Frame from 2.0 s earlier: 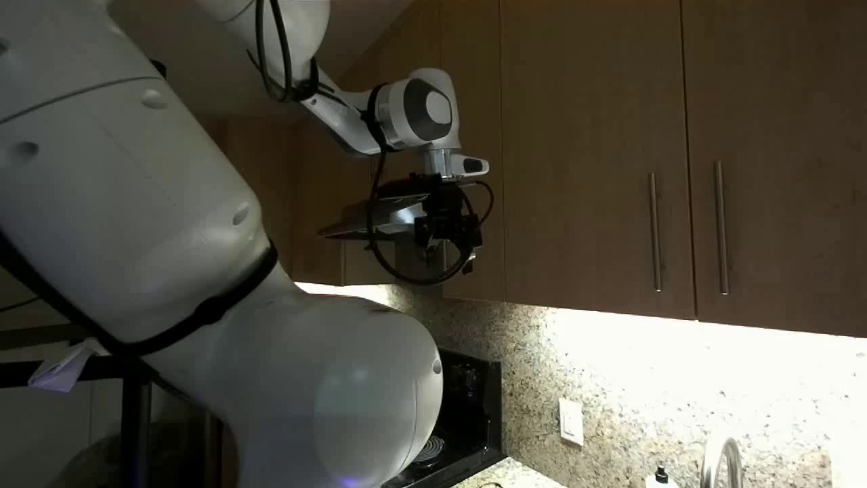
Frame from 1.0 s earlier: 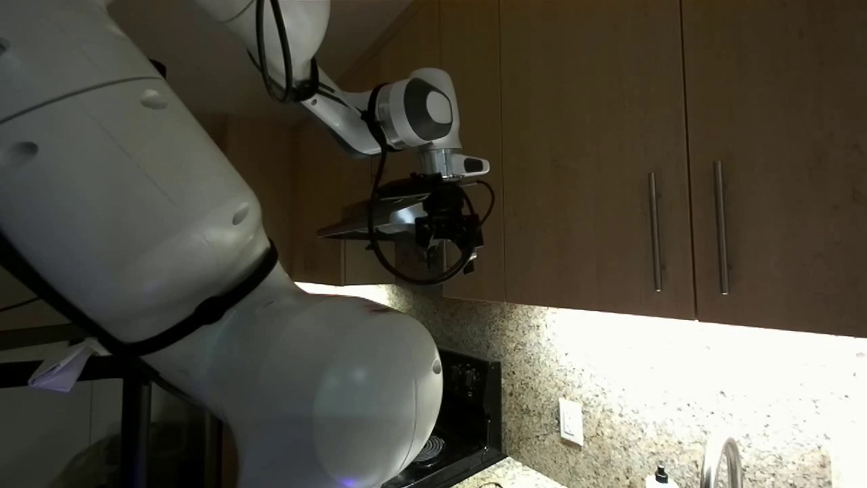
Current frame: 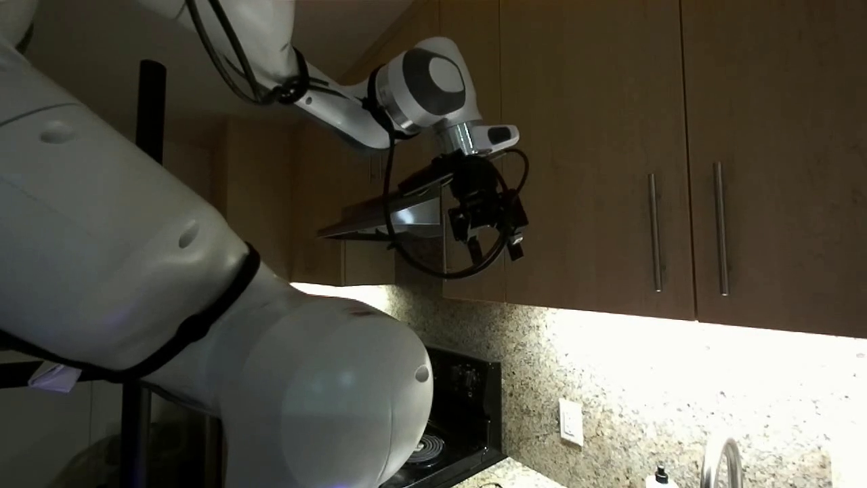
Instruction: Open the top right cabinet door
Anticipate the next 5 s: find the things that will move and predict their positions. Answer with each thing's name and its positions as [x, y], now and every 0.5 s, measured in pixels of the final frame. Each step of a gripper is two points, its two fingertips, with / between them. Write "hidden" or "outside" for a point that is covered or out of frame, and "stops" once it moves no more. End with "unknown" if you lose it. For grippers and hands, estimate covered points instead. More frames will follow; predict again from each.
gripper: [516, 257]/[481, 261] [581, 217]/[528, 234] [590, 210]/[532, 227] [590, 210]/[532, 227] [600, 196]/[542, 215] [637, 146]/[579, 173] [698, 132]/[636, 161] [732, 137]/[668, 167] [741, 145]/[682, 170] [755, 169]/[696, 191] [746, 197]/[689, 215]

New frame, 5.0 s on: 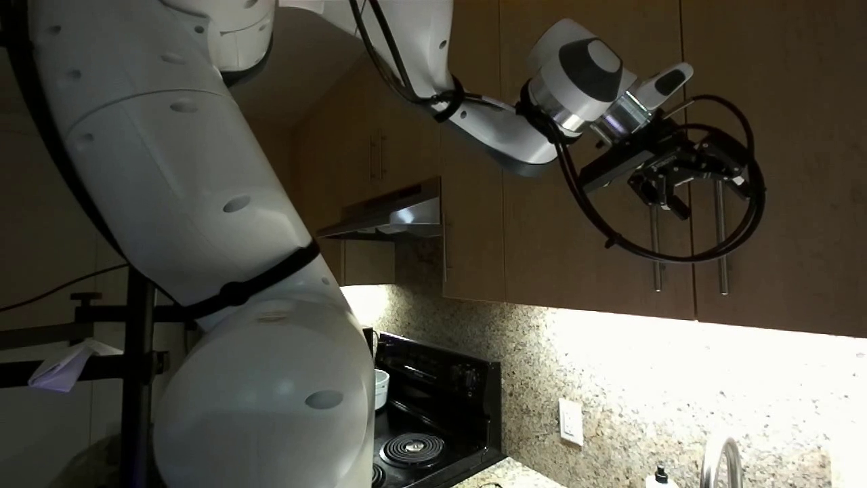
gripper: [746, 197]/[689, 215] [766, 192]/[709, 212] [785, 187]/[729, 209] [790, 188]/[734, 211] [790, 188]/[735, 212] [792, 190]/[736, 212] [792, 192]/[737, 211] [788, 198]/[737, 209] [784, 200]/[736, 208] stops

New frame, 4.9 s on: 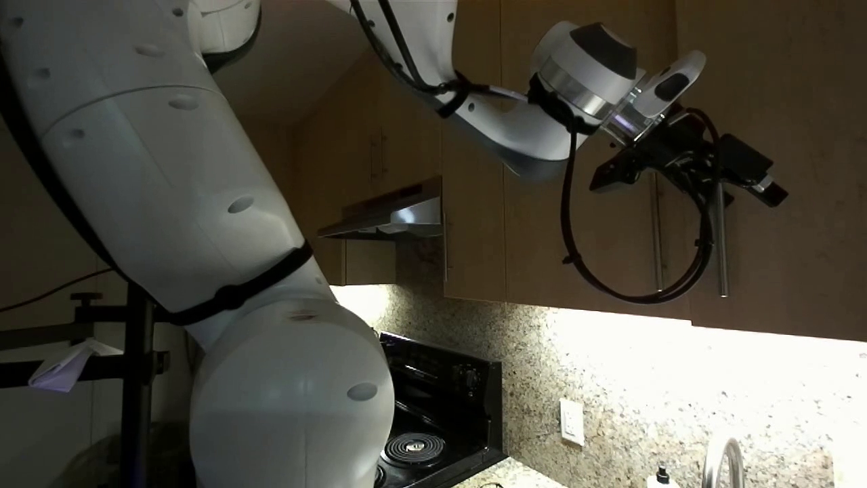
gripper: [778, 201]/[732, 204] [776, 200]/[731, 202] [776, 201]/[731, 201] [765, 202]/[722, 202] [754, 210]/[712, 212] [777, 209]/[732, 210] [722, 212]/[682, 216] [721, 193]/[679, 203] [761, 199]/[712, 211] [789, 197]/[737, 211] [789, 199]/[738, 211]

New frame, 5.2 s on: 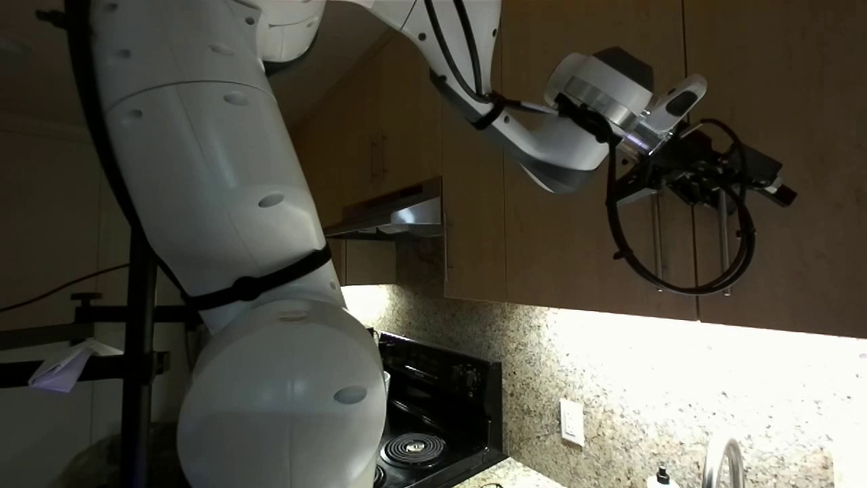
gripper: [788, 201]/[739, 211] [786, 205]/[741, 211] [784, 208]/[742, 210] [786, 209]/[742, 210] [784, 210]/[738, 208] [785, 210]/[737, 206] [786, 209]/[737, 204] [787, 209]/[737, 204] [788, 208]/[737, 203] [796, 203]/[740, 198] [810, 200]/[746, 195]

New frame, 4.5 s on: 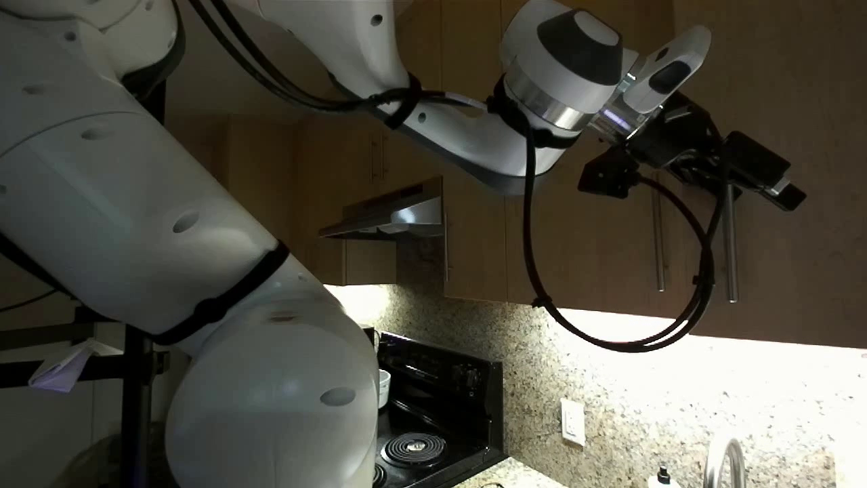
wooden cabinet door with metal handle: [774, 171] [774, 173] [778, 176] [782, 178] [781, 178] [782, 178] [784, 180] [789, 182] [796, 185] [803, 189] [823, 196]
gripper: [795, 204]/[740, 198] [809, 200]/[746, 195] [830, 197]/[755, 191] [852, 193]/[765, 188] [840, 195]/[757, 190] [844, 196]/[761, 189] [856, 193]/[767, 187] outside/[779, 184] outside/[796, 179] outside/[834, 168] outside

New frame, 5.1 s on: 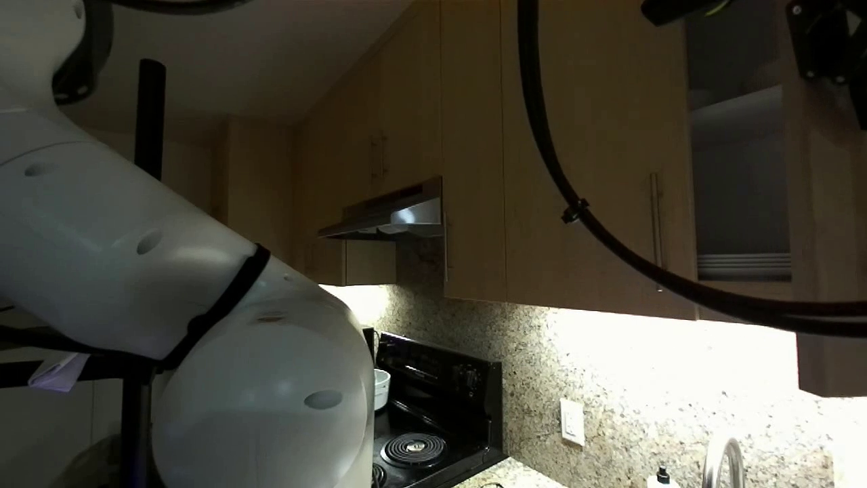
wooden cabinet door with metal handle: [829, 198] [852, 203] [847, 202] stops

